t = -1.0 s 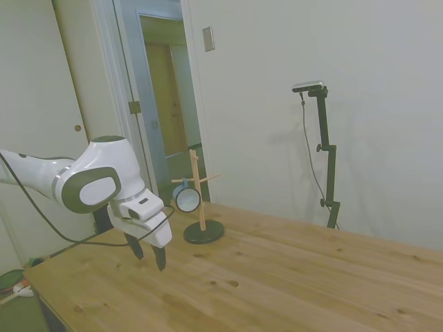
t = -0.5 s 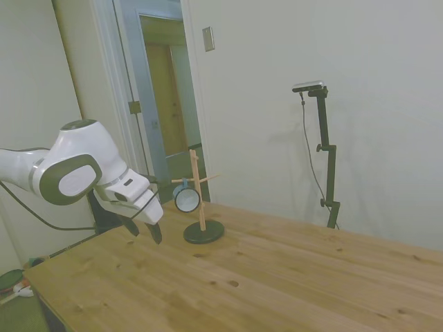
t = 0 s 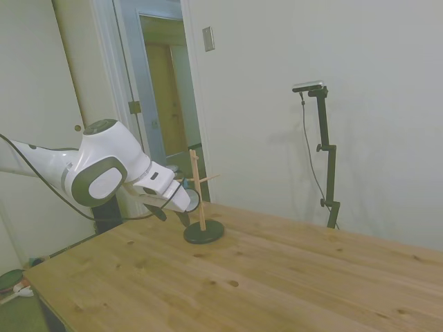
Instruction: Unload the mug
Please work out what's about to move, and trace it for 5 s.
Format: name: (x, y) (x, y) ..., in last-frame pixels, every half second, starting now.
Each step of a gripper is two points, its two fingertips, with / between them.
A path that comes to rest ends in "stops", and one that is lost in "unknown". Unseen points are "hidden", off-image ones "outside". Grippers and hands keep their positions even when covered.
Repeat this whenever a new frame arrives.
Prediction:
blue enamel mug: (186, 197) (186, 197) (186, 197) (186, 197) (186, 197) (185, 197) (184, 196) (184, 196) (186, 193) (185, 191) (179, 190)
gripper: (185, 226)/(164, 220) (192, 214)/(170, 211) (189, 206)/(168, 204) (189, 201)/(169, 201) (188, 201)/(168, 201) (183, 202)/(170, 202) (180, 201)/(176, 201) (176, 201)/(176, 201) (178, 197)/(178, 197) (177, 195)/(177, 195) (170, 193)/(170, 193)

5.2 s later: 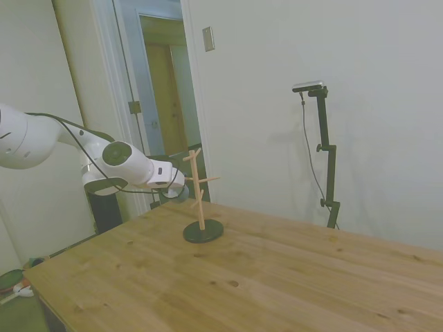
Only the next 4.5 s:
blue enamel mug: (176, 188) (165, 189) (146, 212) (153, 197) (168, 204) (196, 243) (211, 269) (213, 274) stops
gripper: (167, 191)/(167, 191) (156, 192)/(156, 192) (138, 215)/(138, 215) (138, 211)/(138, 211) (160, 198)/(160, 198) (189, 242)/(189, 242) (201, 268)/(201, 268) (202, 272)/(202, 272) (206, 270)/(200, 268) (196, 235)/(180, 232)

